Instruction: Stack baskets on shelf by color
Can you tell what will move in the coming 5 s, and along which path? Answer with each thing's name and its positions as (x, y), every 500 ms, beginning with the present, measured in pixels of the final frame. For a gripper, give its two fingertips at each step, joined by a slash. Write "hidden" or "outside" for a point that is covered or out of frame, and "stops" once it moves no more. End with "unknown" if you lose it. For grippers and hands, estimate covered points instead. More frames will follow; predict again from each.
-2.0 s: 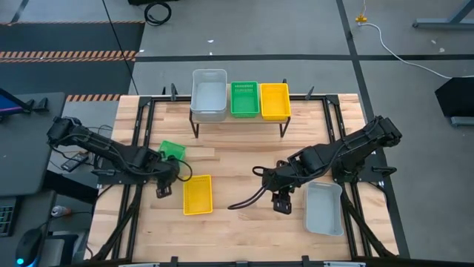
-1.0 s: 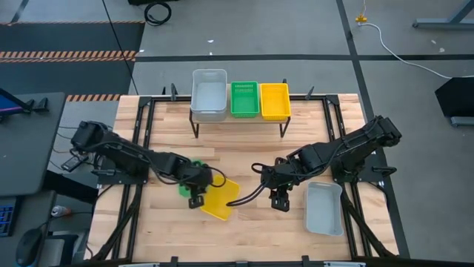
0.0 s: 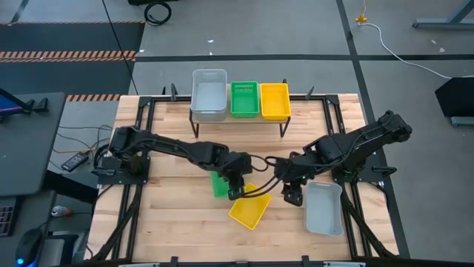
yellow plastic basket: (250, 205) (250, 205) (250, 205) (254, 199) (257, 193) (276, 157) (282, 114) (279, 96) (276, 93) stops
robot's left gripper: (243, 181)/(244, 186) (217, 173)/(218, 180) (207, 175)/(209, 180) (208, 176)/(213, 180) (215, 186)/(219, 191) (215, 187)/(218, 192) (220, 182)/(224, 188) (221, 185)/(225, 190) (222, 184)/(225, 189) (224, 179)/(227, 184) (224, 190)/(227, 197)
robot's right gripper: (283, 194)/(284, 183) (266, 204)/(269, 194) (251, 223)/(255, 214) (246, 230)/(250, 221) (259, 216)/(260, 215) (283, 175)/(283, 174) (288, 132)/(288, 132) (284, 112)/(284, 112) (285, 110)/(285, 110) (285, 112)/(286, 107) (289, 108)/(291, 101)

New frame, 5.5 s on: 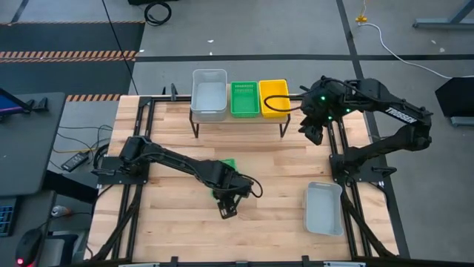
green perforated basket: (224, 177) (223, 178) (230, 179) (244, 136) (249, 109) (244, 85) (245, 84) (244, 88) (244, 92) (244, 97) (244, 99)
robot's left gripper: (225, 197)/(228, 205) (222, 192)/(224, 201) (229, 198)/(229, 198) (245, 161)/(245, 161) (248, 131)/(248, 131) (243, 107)/(243, 108) (245, 105)/(245, 106) (241, 108)/(241, 109) (241, 106)/(242, 110) (242, 105)/(243, 110) (256, 104)/(257, 108)
robot's right gripper: (298, 131)/(300, 125) (300, 138)/(302, 131) (300, 140)/(302, 134) (304, 139)/(305, 133) (304, 134)/(305, 128) (303, 132)/(306, 126) (302, 130)/(305, 125) (302, 130)/(305, 125) (302, 130)/(305, 125) (305, 139)/(308, 134) (318, 172)/(320, 166)

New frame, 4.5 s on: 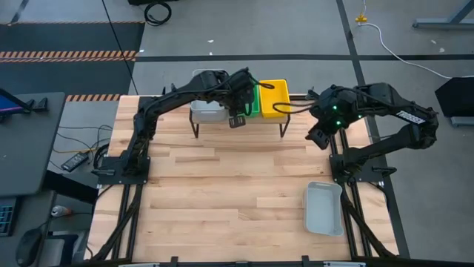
gray plastic basket: (324, 208) (324, 208) (324, 208) (319, 208) (315, 207) (303, 201) (257, 172) (229, 129) (226, 76) (219, 75) (219, 74)
robot's left gripper: (242, 105)/(243, 110) (256, 104)/(257, 108) (261, 128)/(263, 132) (259, 164)/(260, 169) (245, 208)/(246, 213) (238, 212)/(240, 218) (218, 186)/(219, 189) (199, 151)/(200, 152) (200, 124)/(202, 126) (186, 98)/(189, 103) (192, 97)/(195, 102)
robot's right gripper: (305, 139)/(308, 134) (318, 172)/(320, 166) (325, 215)/(324, 207) (330, 241)/(327, 225) (318, 245)/(318, 232) (298, 231)/(297, 230) (258, 201)/(258, 201) (231, 162)/(231, 162) (218, 109)/(218, 108) (210, 103)/(210, 103) (210, 101)/(210, 100)

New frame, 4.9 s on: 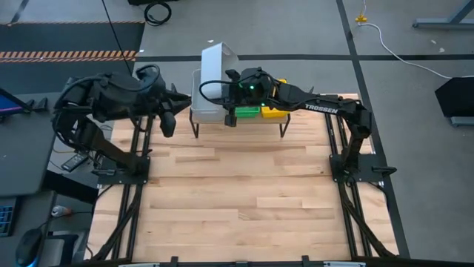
gray plastic basket: (220, 73) (217, 76) (213, 84) stops
robot's left gripper: (189, 97)/(192, 102) (195, 100)/(198, 105) (195, 100)/(198, 105) (188, 102)/(191, 107) (197, 97)/(202, 106) (209, 97)/(212, 108) (209, 94)/(212, 105) (212, 96)/(214, 103) (213, 101)/(213, 102) (213, 101)/(213, 102) (217, 103)/(217, 103)
robot's right gripper: (210, 100)/(210, 100) (209, 101)/(209, 100) (209, 103)/(210, 97) (211, 95)/(212, 85) (243, 130)/(245, 123) (285, 165)/(286, 157) (290, 175)/(291, 166) stops

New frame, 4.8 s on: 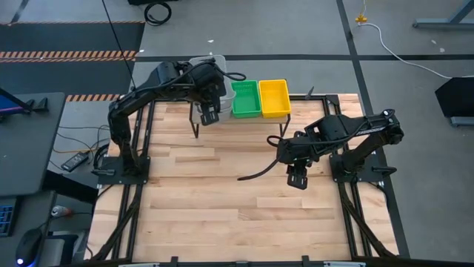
gray plastic basket: (212, 82) (210, 87) stops
robot's left gripper: (217, 101)/(217, 101) (216, 102)/(217, 105) (216, 101)/(217, 106) (217, 110)/(218, 115) (222, 114)/(223, 119) (220, 110)/(221, 114) (220, 111)/(220, 112) (219, 110)/(219, 110) (196, 117)/(196, 117) (193, 105)/(194, 109) (208, 109)/(209, 122)

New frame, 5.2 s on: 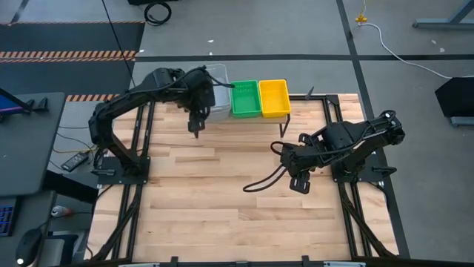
robot's left gripper: (205, 108)/(206, 119) (197, 115)/(197, 117) (197, 115)/(198, 117) (202, 112)/(202, 114) (204, 109)/(205, 110) (204, 107)/(204, 111) (199, 115)/(199, 122) (201, 115)/(202, 119) (204, 115)/(204, 116) stops

